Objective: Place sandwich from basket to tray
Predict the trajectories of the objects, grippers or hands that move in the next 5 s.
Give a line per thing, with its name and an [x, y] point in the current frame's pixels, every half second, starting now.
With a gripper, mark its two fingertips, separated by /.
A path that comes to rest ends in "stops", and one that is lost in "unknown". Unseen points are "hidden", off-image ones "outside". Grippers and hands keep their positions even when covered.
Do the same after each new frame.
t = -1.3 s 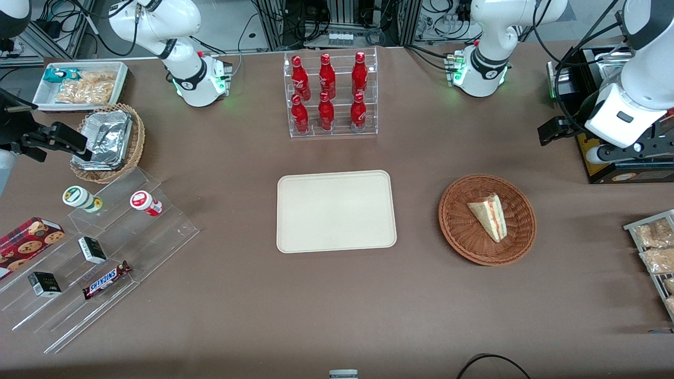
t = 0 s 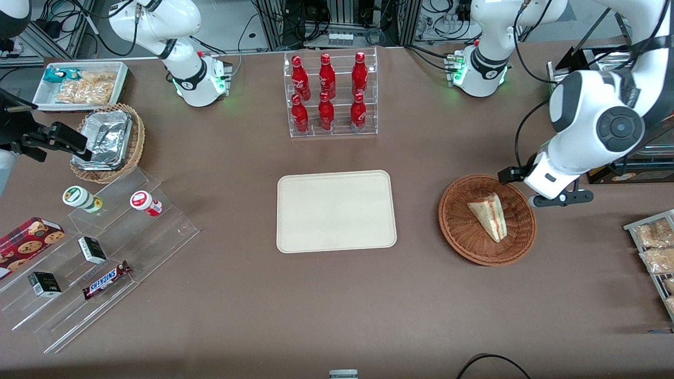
wedge sandwich: [489, 217] [489, 217] [489, 217] [489, 217] [491, 219] [468, 219] [418, 215] [371, 211] [348, 209] [337, 211] [335, 212]
gripper: [504, 181]/[538, 177] [492, 198]/[518, 185] [484, 210]/[503, 191] [480, 213]/[497, 195] [486, 213]/[493, 205] [475, 206]/[479, 203] [419, 200]/[424, 198] [367, 195]/[371, 194] [343, 194]/[347, 193] [335, 197]/[339, 196] [320, 200]/[341, 195]

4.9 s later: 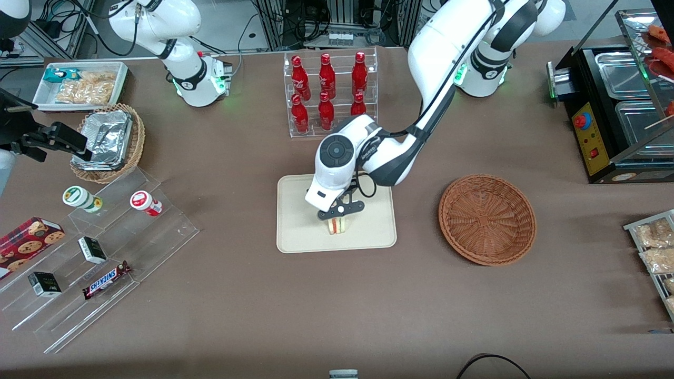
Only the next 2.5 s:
gripper: [323, 201]/[340, 196] [334, 188]/[365, 179] [393, 195]/[426, 185] [460, 185]/[496, 180] [522, 166]/[561, 165] [551, 145]/[593, 145]

